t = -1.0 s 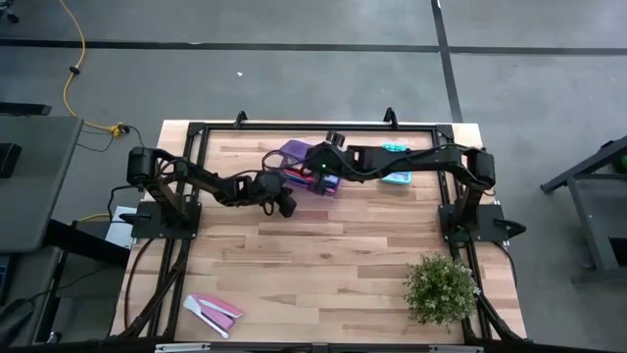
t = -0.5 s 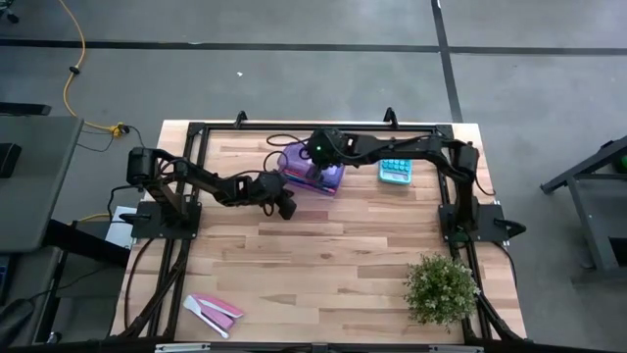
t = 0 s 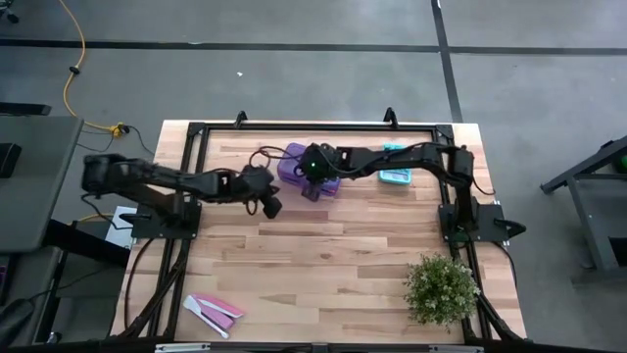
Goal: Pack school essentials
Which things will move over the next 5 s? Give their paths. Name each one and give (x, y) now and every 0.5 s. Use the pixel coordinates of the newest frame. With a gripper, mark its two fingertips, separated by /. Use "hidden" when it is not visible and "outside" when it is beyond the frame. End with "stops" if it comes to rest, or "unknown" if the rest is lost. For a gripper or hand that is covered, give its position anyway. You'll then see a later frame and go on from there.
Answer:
robot's left gripper: (280, 191)/(280, 191) (273, 182)/(273, 182) (268, 182)/(268, 182) (263, 182)/(263, 182) (263, 181)/(263, 182) (258, 183)/(258, 183) (248, 178)/(248, 178) (245, 188)/(245, 188) (247, 184)/(247, 184) (248, 191)/(248, 191) (249, 191)/(249, 191)
robot's right gripper: (306, 174)/(306, 174) (309, 178)/(309, 178) (301, 192)/(301, 192) (314, 199)/(314, 199) (322, 185)/(322, 185) (334, 197)/(334, 197) (361, 173)/(361, 173) (363, 177)/(363, 177) (363, 179)/(363, 179) (380, 186)/(380, 186) (392, 193)/(392, 193)

